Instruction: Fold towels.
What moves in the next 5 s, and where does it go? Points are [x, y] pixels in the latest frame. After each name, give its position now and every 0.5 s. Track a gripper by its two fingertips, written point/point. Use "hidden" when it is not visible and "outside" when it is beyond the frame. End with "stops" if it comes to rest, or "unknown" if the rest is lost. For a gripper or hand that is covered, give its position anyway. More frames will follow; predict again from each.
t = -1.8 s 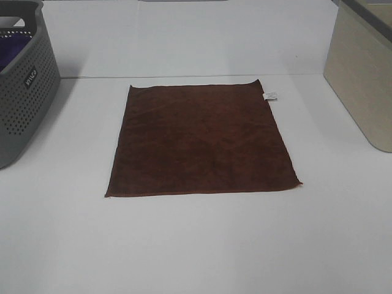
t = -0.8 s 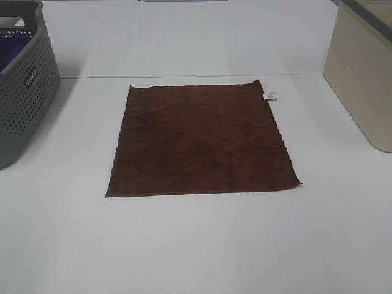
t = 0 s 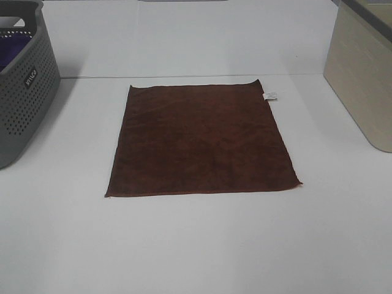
left gripper: outside outside outside outside outside outside outside [59, 171]/[21, 202] [91, 154]/[62, 185] [113, 157]/[87, 186] [127, 165]/[105, 191]
right gripper: outside outside outside outside outside outside [357, 135]/[391, 149] [318, 146]/[362, 159] [298, 146]/[333, 164] [293, 153]/[322, 170] [288, 162]/[310, 178]

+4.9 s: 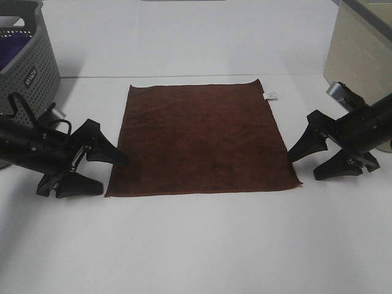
brown towel: [201, 141] [199, 145] [198, 148] [194, 160] [195, 145] [196, 132] [195, 128] [195, 130] stops
left gripper: [127, 161]/[103, 190] [126, 177]/[111, 195] [125, 193]/[120, 200] [118, 210]/[114, 216] [125, 158]/[120, 163] [131, 112]/[127, 116] [134, 104]/[130, 108] [135, 108]/[124, 116] [134, 115]/[112, 127] [130, 120]/[100, 135] [130, 123]/[112, 135]
right gripper: [290, 158]/[315, 176] [282, 172]/[297, 183] [274, 186]/[279, 191] [277, 191]/[281, 196] [272, 140]/[277, 144] [264, 101]/[268, 104] [257, 99]/[261, 102] [255, 100]/[265, 108] [257, 104]/[279, 117] [263, 109]/[296, 126] [265, 112]/[300, 128]

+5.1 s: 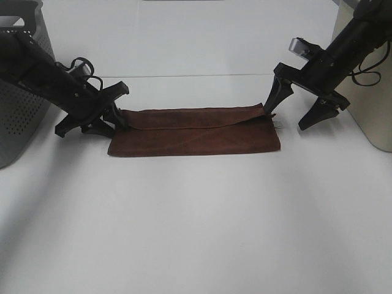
brown towel: [195, 132] [195, 132] [194, 132] [182, 131] [179, 129] [191, 127] [197, 131] stops
left gripper: [126, 127]/[115, 135] [135, 121]/[115, 135] [134, 125]/[122, 134] [117, 125]/[114, 127] [132, 103]/[129, 105] [178, 82]/[175, 84] [213, 105]/[208, 108] [202, 70]/[178, 84] [173, 60]/[145, 77] [163, 64]/[134, 81] [152, 49]/[120, 63]
right gripper: [265, 112]/[300, 128] [265, 112]/[300, 127] [265, 111]/[300, 127] [265, 111]/[300, 127] [265, 111]/[300, 127] [265, 111]/[300, 127] [264, 110]/[300, 126] [241, 93]/[270, 116] [200, 77]/[224, 105] [194, 88]/[215, 117] [224, 81]/[254, 101]

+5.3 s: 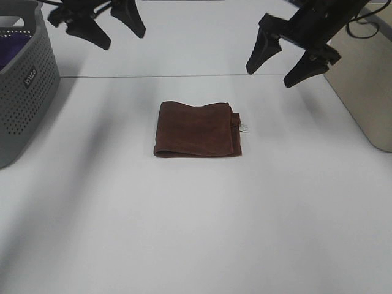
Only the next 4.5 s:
right gripper: [249, 71]/[286, 85] [292, 30]/[339, 44] [367, 69]/[391, 84] outside outside outside outside outside outside outside

